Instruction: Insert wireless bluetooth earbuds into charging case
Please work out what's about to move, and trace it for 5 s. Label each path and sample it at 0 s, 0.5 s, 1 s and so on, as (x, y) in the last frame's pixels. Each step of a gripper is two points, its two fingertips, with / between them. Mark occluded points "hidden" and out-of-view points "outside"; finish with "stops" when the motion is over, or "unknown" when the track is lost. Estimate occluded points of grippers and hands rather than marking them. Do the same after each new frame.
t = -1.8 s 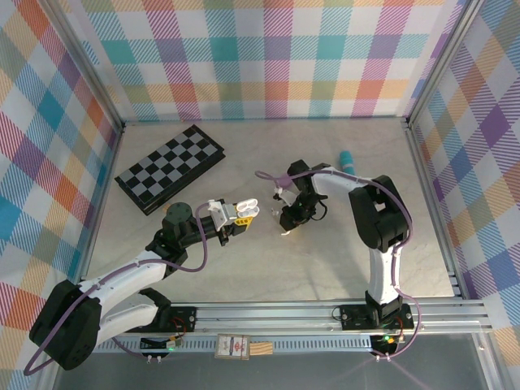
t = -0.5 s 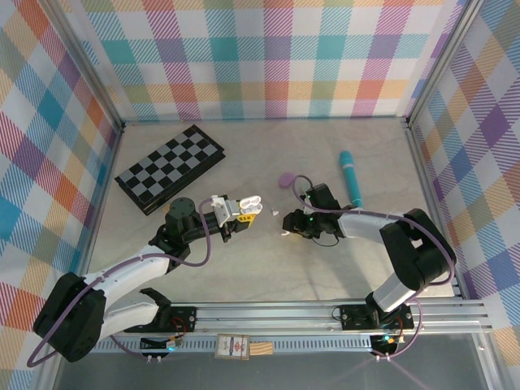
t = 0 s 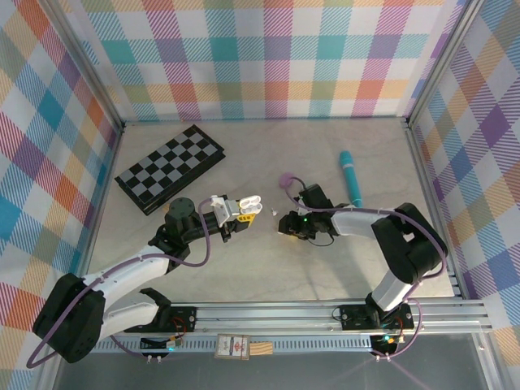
white earbud: (283, 232) (283, 232) (283, 232) hidden hidden hidden hidden hidden hidden (255, 210) (251, 209)
robot's right gripper: (281, 228)/(288, 230) (283, 229)/(288, 231) (287, 225)/(290, 225) (287, 206)/(289, 204) (274, 197)/(276, 194) (263, 204)/(264, 201) (266, 206)/(266, 203) (264, 209)/(265, 204) (263, 214)/(264, 206) (281, 192)/(296, 176) (274, 198)/(289, 196)

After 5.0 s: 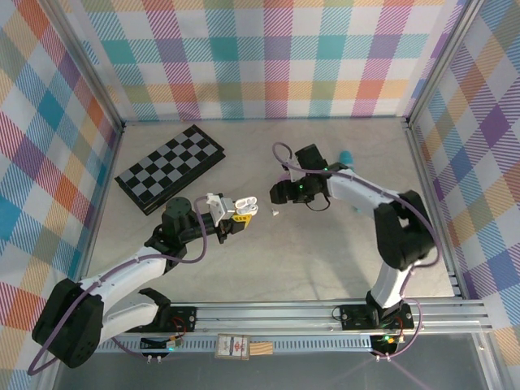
white earbud: (275, 212) (275, 212) (272, 214) (269, 216) (269, 220) (268, 225) (268, 229) (267, 229) (269, 226) (272, 223) hidden
robot's right gripper: (274, 198)/(289, 196) (267, 207)/(280, 206) (260, 216)/(272, 213) (256, 211)/(268, 207) (261, 218)/(270, 215) (257, 219)/(266, 215) (261, 227)/(270, 223) (265, 227)/(272, 225) (267, 227)/(271, 225) (272, 218)/(276, 216) (278, 199)/(282, 197)

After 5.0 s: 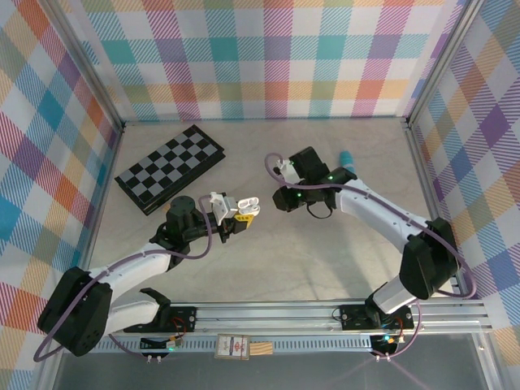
robot's right gripper: (278, 200)/(282, 197) (268, 195)/(273, 192) (254, 194)/(258, 190) (249, 198)/(253, 194) (246, 198)/(250, 194) (244, 198)/(249, 194) (243, 199)/(251, 191) (245, 195)/(250, 191) (247, 195)/(250, 193) (243, 198)/(251, 194) (247, 193)/(254, 190)

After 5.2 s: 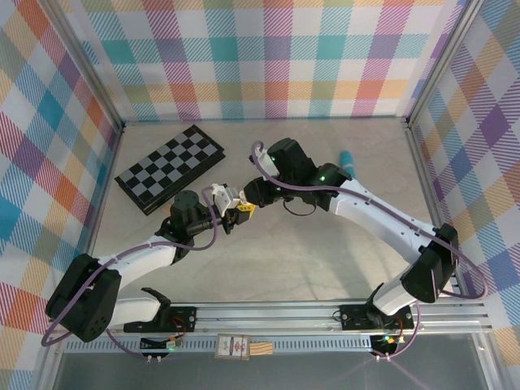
white charging case: (248, 199) (247, 200) (247, 200) (249, 202) (250, 203) (250, 207) (250, 211) (249, 213) (270, 196) (276, 209) (277, 217)
robot's left gripper: (252, 199)/(255, 204) (252, 199)/(254, 204) (252, 200)/(255, 205) (253, 202)/(255, 207) (252, 203)/(255, 209) (252, 206)/(254, 211) (254, 211)/(256, 217) (254, 211)/(255, 217) (249, 198)/(256, 220) (248, 192)/(260, 222) (245, 200)/(257, 228)
robot's right gripper: (247, 191)/(250, 189) (244, 195)/(247, 194) (246, 194)/(254, 190) (249, 181)/(261, 176) (251, 188)/(259, 183) (265, 207)/(274, 190) (264, 217)/(263, 199) (257, 213)/(257, 206) (271, 199)/(274, 194) (281, 203)/(285, 203) (276, 214)/(281, 216)

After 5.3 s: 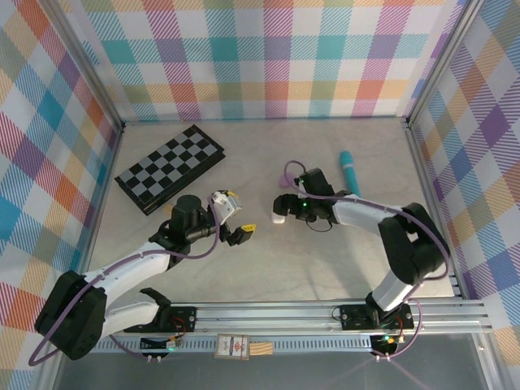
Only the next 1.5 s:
robot's left gripper: (240, 198)/(255, 225) (186, 186)/(215, 197) (173, 196)/(201, 200) (170, 191)/(197, 193)
robot's right gripper: (278, 207)/(296, 210) (323, 176)/(352, 174) (351, 193)/(379, 194) (348, 189)/(375, 190)

